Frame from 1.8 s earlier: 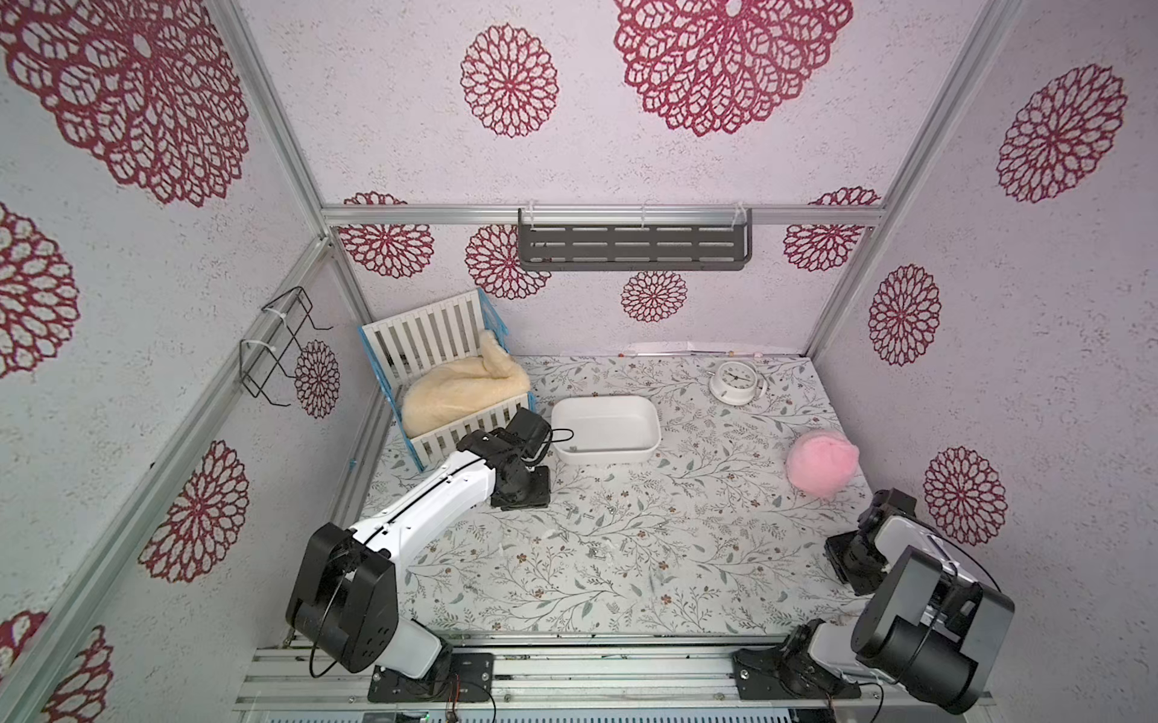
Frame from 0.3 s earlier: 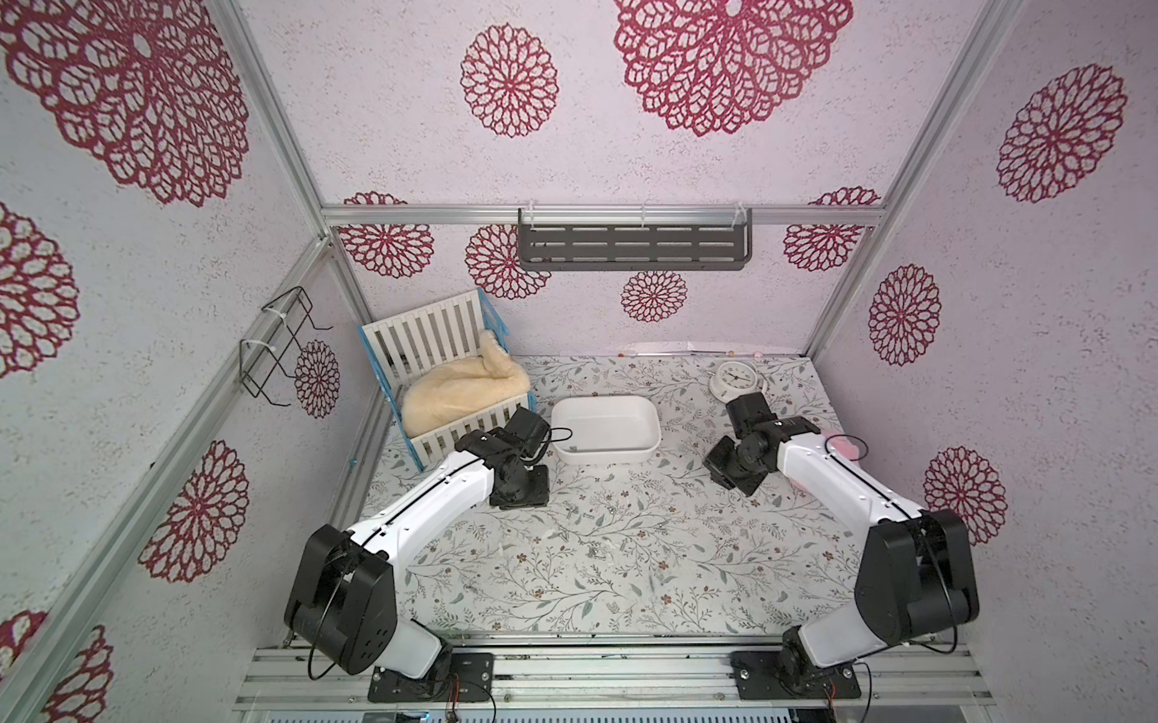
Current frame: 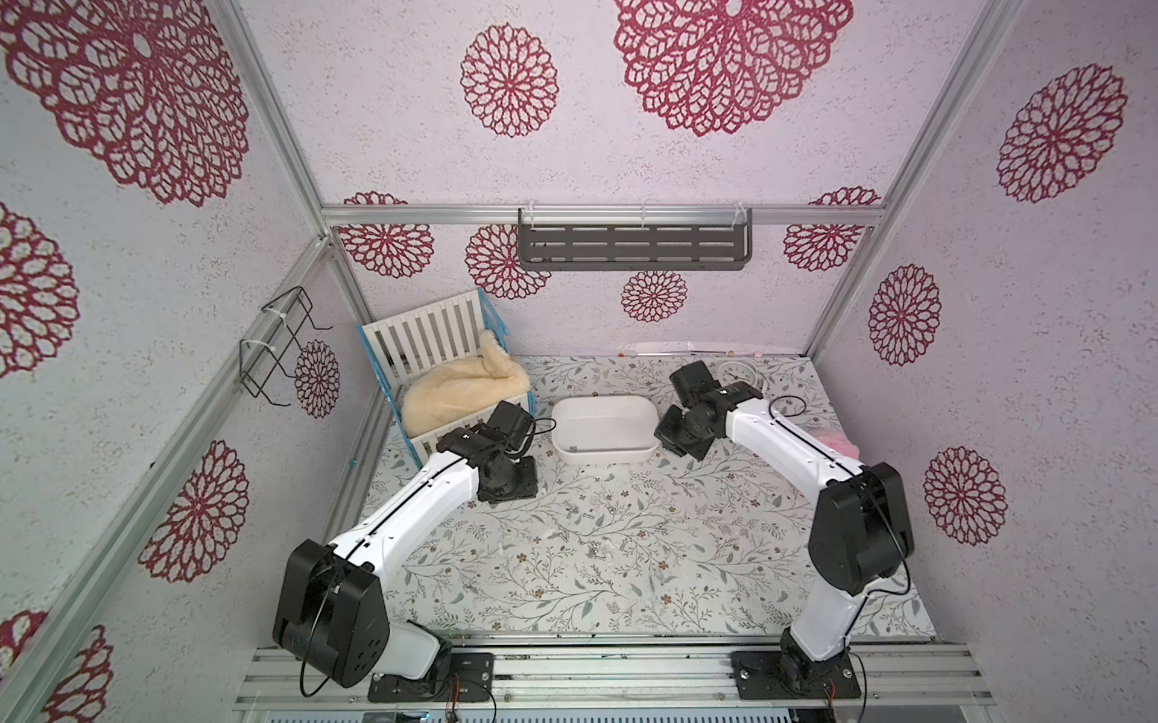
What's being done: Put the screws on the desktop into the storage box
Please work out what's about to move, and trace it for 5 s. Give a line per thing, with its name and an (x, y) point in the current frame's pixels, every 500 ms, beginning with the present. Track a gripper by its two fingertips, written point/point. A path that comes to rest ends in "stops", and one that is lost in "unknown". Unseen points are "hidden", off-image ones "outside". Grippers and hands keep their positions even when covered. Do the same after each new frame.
left gripper: (505, 497)/(519, 495) (501, 494)/(515, 492) (499, 493)/(514, 492) (531, 499)/(545, 497) (545, 510)/(559, 508) (548, 521)/(561, 519) stops
right gripper: (669, 446)/(675, 450) (628, 435)/(634, 437) (613, 428)/(624, 434) (632, 420)/(644, 424) (661, 453)/(673, 457) (672, 472)/(685, 475) stops

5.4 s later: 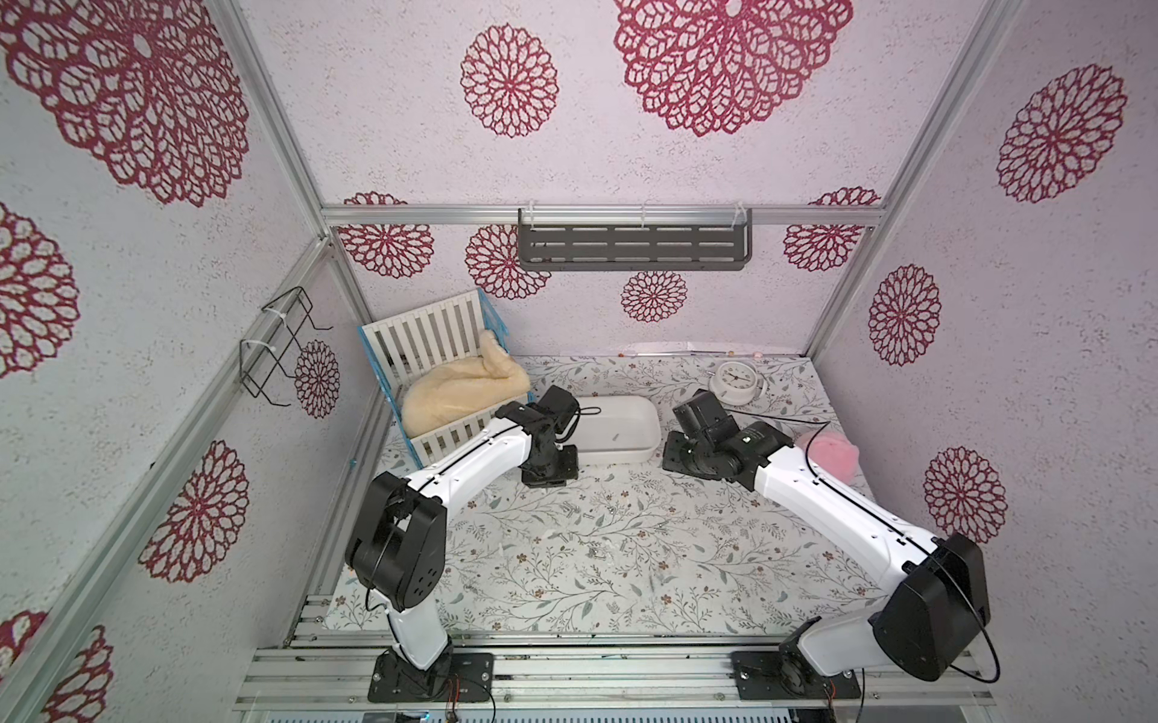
left gripper: (550, 483)/(555, 481) (546, 454)/(552, 452) (501, 484)/(508, 483) (487, 490)/(498, 486) (487, 492)/(496, 489) (487, 493)/(494, 490) (490, 494)/(496, 492) (497, 484)/(503, 482) (521, 437)/(527, 435) (538, 436)/(545, 434) (555, 435)/(564, 433)

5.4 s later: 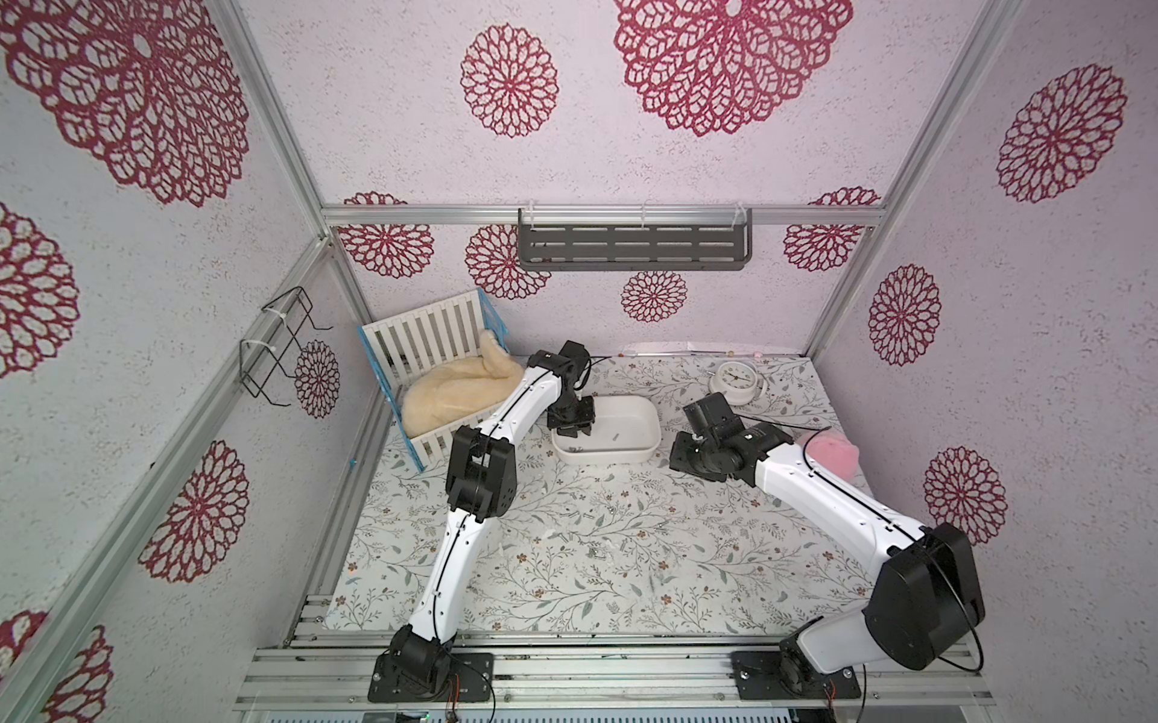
left gripper: (568, 434)/(579, 432) (532, 427)/(546, 425) (507, 463)/(522, 460) (494, 495)/(508, 492) (490, 502)/(504, 499) (488, 506)/(502, 502) stops
right gripper: (682, 472)/(695, 475) (673, 476)/(686, 479) (670, 502)/(683, 507) (667, 527)/(679, 532) (662, 539)/(675, 543) (662, 544)/(674, 547) (661, 547)/(672, 550) (661, 549)/(670, 551) (662, 551)/(668, 553) (657, 539)/(662, 540) (641, 477)/(646, 479)

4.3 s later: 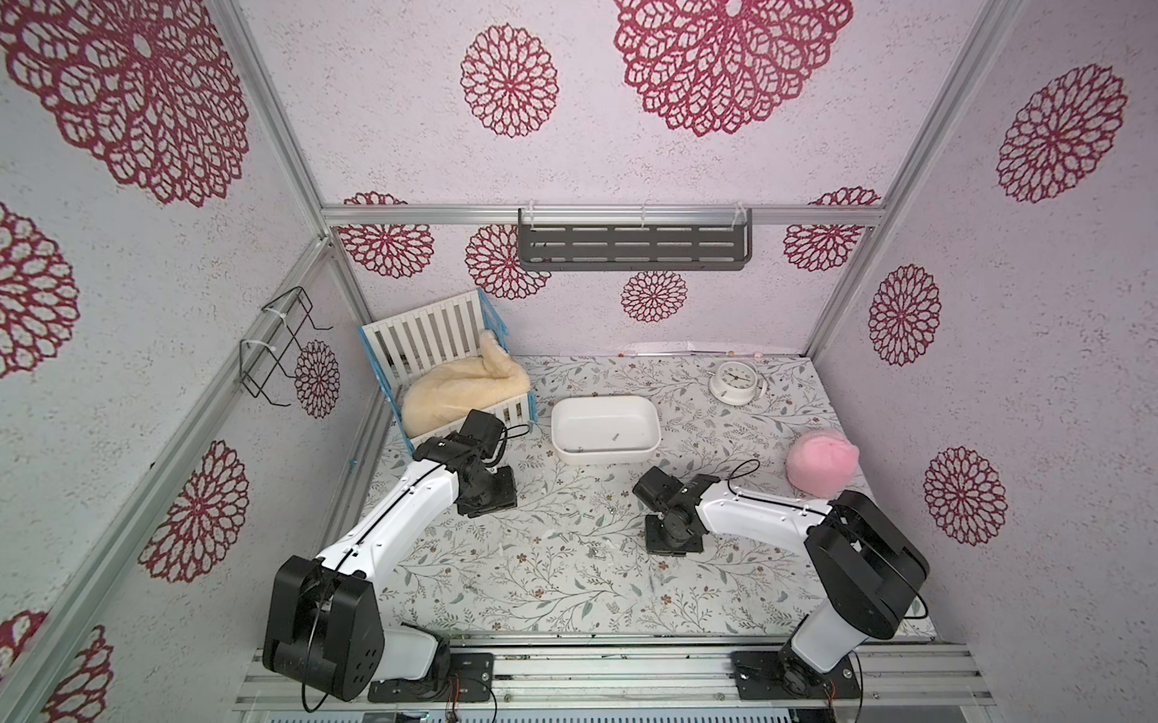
left gripper: (485, 512)/(499, 508) (485, 511)/(499, 508) (483, 509)/(498, 506) (483, 508)/(498, 504) (487, 510)/(502, 506) (498, 514)/(513, 510) (522, 517)/(537, 513) (541, 519)/(555, 515) (547, 525)/(560, 521) (550, 530)/(561, 527) (550, 536)/(559, 532)
right gripper: (662, 551)/(668, 553) (648, 510)/(653, 512) (627, 437)/(632, 439) (600, 421)/(609, 423) (600, 427)/(613, 431) (621, 424)/(633, 427) (665, 474)/(678, 478) (687, 494)/(700, 498) stops

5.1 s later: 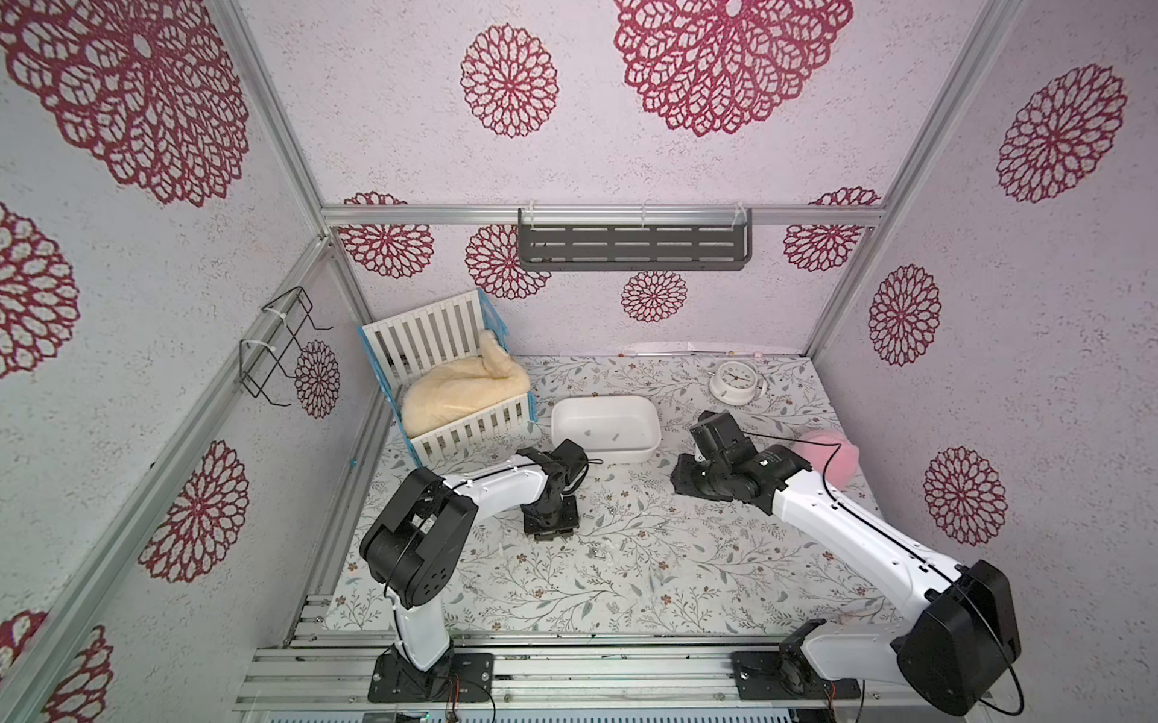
left gripper: (550, 537)/(559, 533) (552, 537)/(557, 535) (552, 535)/(557, 533) (552, 526)/(557, 524) (551, 486)/(557, 484) (550, 438)/(556, 436) (542, 433)/(550, 431) (531, 438)/(543, 436) (521, 443)/(536, 441) (492, 504)/(507, 501) (499, 501)/(514, 497)
right gripper: (684, 495)/(697, 499) (684, 495)/(697, 499) (684, 495)/(697, 499) (684, 495)/(697, 499) (683, 495)/(696, 499) (682, 495)/(695, 499) (682, 498)/(695, 502) (682, 502)/(695, 506) (682, 506)/(695, 510) (677, 524)/(689, 530) (666, 519)/(678, 524)

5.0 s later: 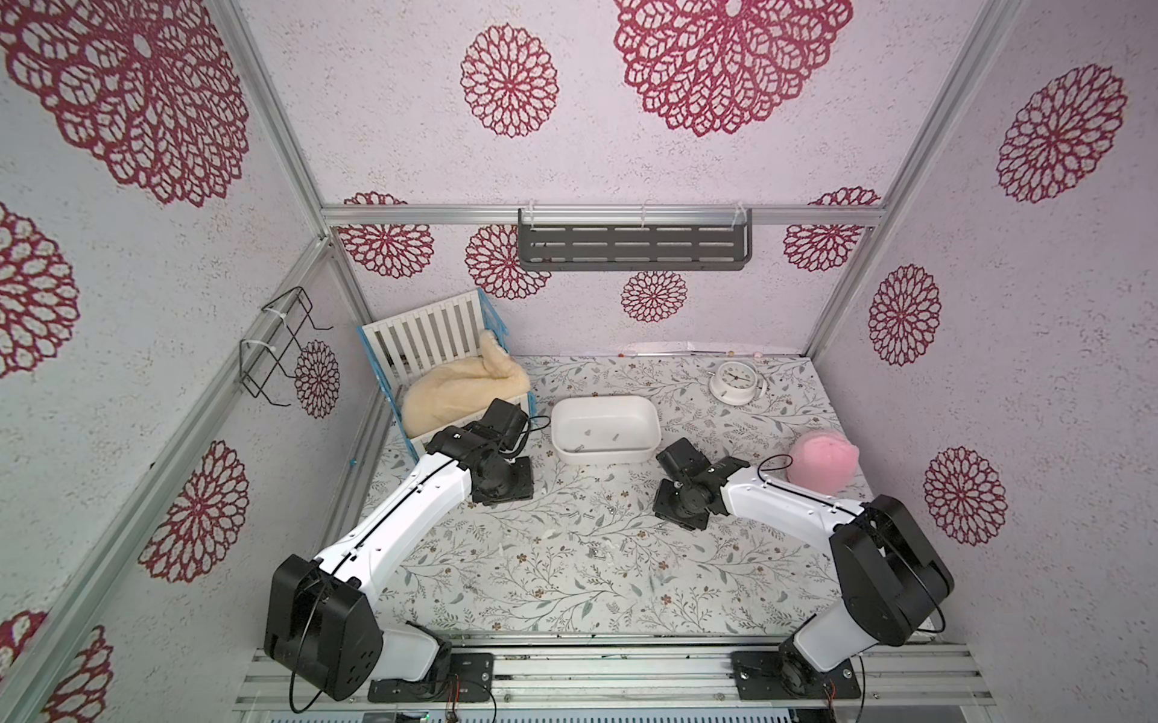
right gripper: (666, 519)/(678, 524) (660, 521)/(673, 526) (660, 522)/(671, 527) (660, 523)/(669, 527) (660, 524)/(667, 527) (657, 518)/(666, 522) (659, 514)/(670, 520) (662, 517)/(672, 521) (662, 519)/(669, 522) (660, 509)/(665, 511) (649, 482)/(655, 484)

